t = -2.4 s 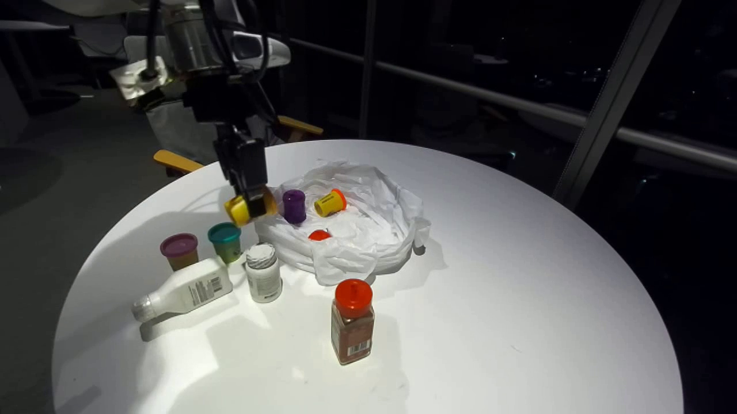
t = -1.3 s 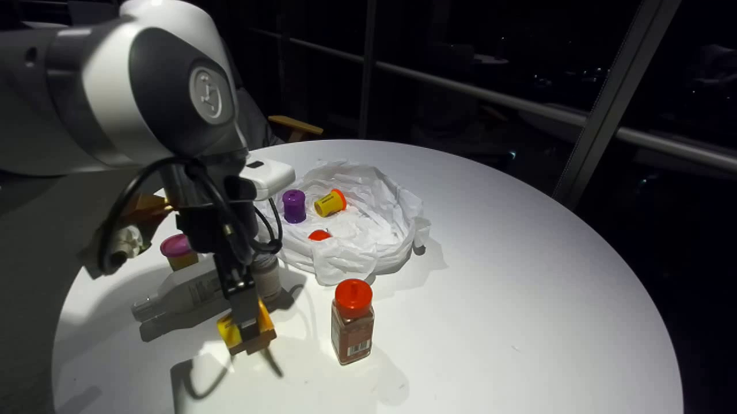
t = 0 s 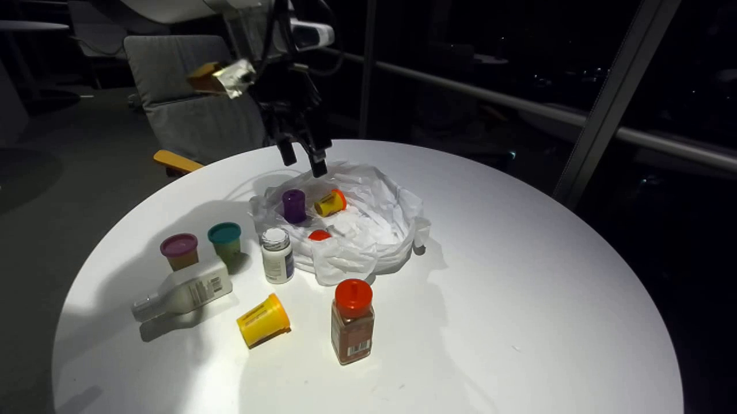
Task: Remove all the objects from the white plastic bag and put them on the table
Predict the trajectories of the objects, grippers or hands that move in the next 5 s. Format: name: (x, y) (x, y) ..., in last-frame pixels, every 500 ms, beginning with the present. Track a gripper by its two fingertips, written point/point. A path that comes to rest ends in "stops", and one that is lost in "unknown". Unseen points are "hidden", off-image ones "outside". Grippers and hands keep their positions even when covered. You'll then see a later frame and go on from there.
yellow tub with red lid: (330, 202) (330, 203) (331, 202) (333, 199) (339, 182) (343, 170) (327, 242) (328, 279) (341, 279) (342, 285) (342, 286)
gripper: (321, 174)/(293, 164) (343, 214)/(319, 196) (347, 209)/(328, 193) (348, 206)/(336, 196) (362, 176)/(351, 167) (364, 171)/(353, 164) (349, 250)/(336, 234) (348, 288)/(334, 267) (360, 280)/(341, 256) (368, 225)/(343, 195) (329, 171)/(313, 148)

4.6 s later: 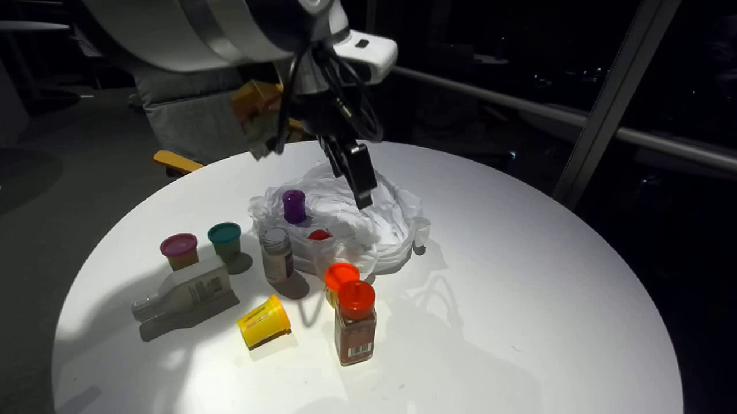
purple container: (294, 207) (294, 207) (294, 207) (294, 207) (294, 207) (294, 205) (296, 200) (309, 178) (327, 192) (330, 209) (331, 211)
gripper: (365, 205)/(341, 176) (326, 178)/(311, 155) (321, 212)/(311, 189) (314, 209)/(306, 186) (304, 211)/(300, 188) (293, 218)/(295, 197) (292, 212)/(295, 199) (308, 183)/(311, 171) (326, 206)/(326, 194) (330, 219)/(327, 208) (331, 225)/(322, 204)

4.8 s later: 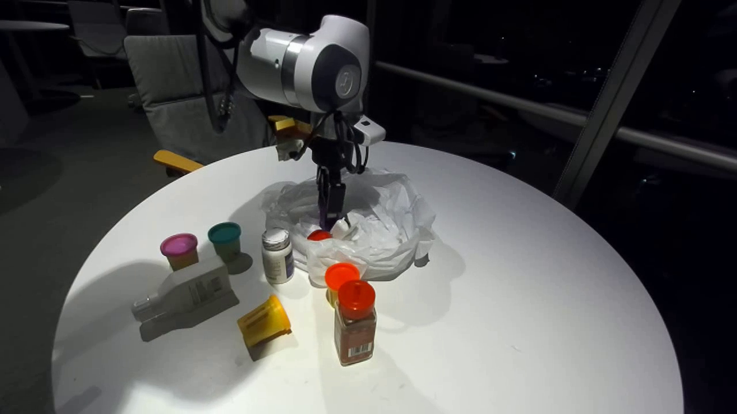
purple container: (330, 210) (331, 212) (332, 214) (332, 214) (338, 200) (347, 178) (367, 168) (406, 214) (418, 262) (419, 275) (420, 276)
gripper: (330, 226)/(324, 209) (336, 218)/(326, 197) (344, 214)/(335, 192) (338, 219)/(334, 195) (333, 218)/(332, 204) (333, 201)/(333, 187) (371, 163)/(372, 149) (412, 224)/(413, 206) (420, 276)/(423, 254) (419, 283)/(426, 247) (408, 214)/(404, 179)

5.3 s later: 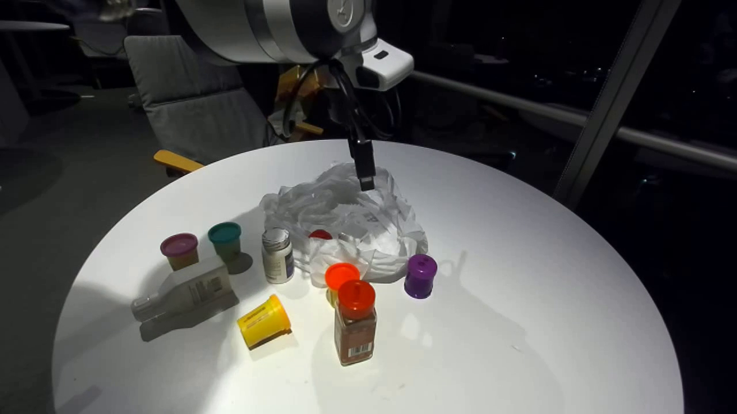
white power adapter: (354, 233) (353, 234) (351, 235) (352, 235) (353, 234) (354, 234) (356, 233) (358, 233) (369, 208) (361, 187) (331, 224)
gripper: (369, 188)/(362, 159) (355, 226)/(345, 198) (356, 240)/(346, 212) (363, 225)/(356, 198) (347, 234)/(344, 208) (347, 242)/(346, 215) (354, 243)/(354, 217) (348, 241)/(349, 225) (366, 219)/(364, 204) (361, 178)/(359, 164) (295, 226)/(299, 205)

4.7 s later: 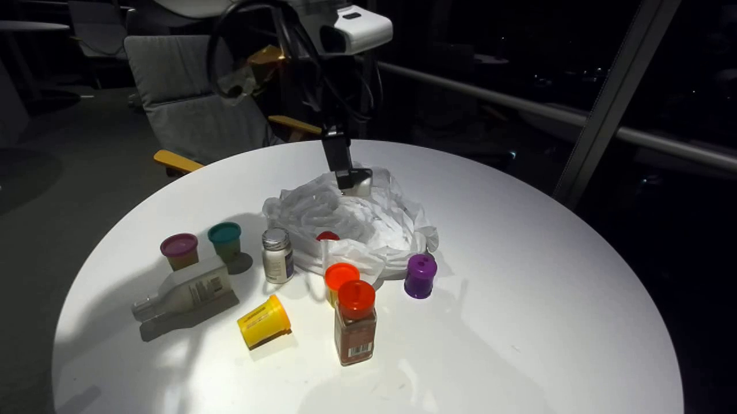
white power adapter: (356, 182) (318, 245) (280, 308) (278, 343) (294, 355) stops
gripper: (348, 186)/(347, 170) (262, 253)/(270, 229) (233, 326)/(248, 294) (253, 359)/(270, 324) (285, 349)/(304, 301) (303, 251)/(304, 211) (347, 204)/(330, 176) (349, 233)/(332, 206) (357, 237)/(339, 210) (351, 246)/(334, 219) (339, 255)/(324, 228)

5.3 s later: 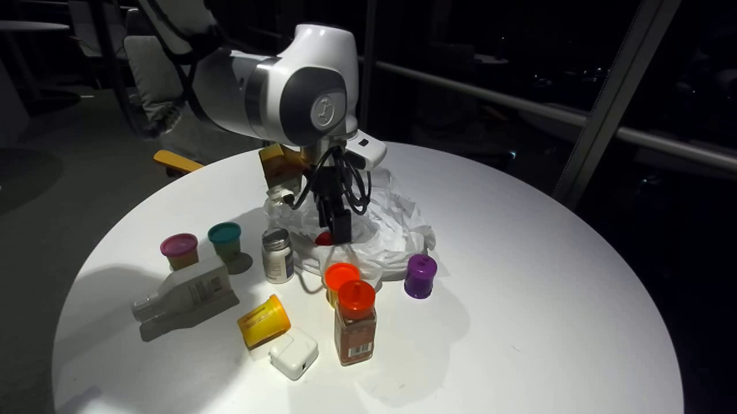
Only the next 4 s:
round red toy: (327, 240) (321, 231) (321, 202) (295, 186) (250, 219) (211, 261) (228, 282) (240, 295) (241, 292)
gripper: (338, 253)/(325, 227) (326, 248)/(320, 233) (328, 214)/(324, 199) (304, 194)/(302, 179) (252, 229)/(254, 211) (212, 276)/(218, 255) (238, 301)/(243, 279) (254, 288)/(258, 254) (250, 177)/(243, 160)

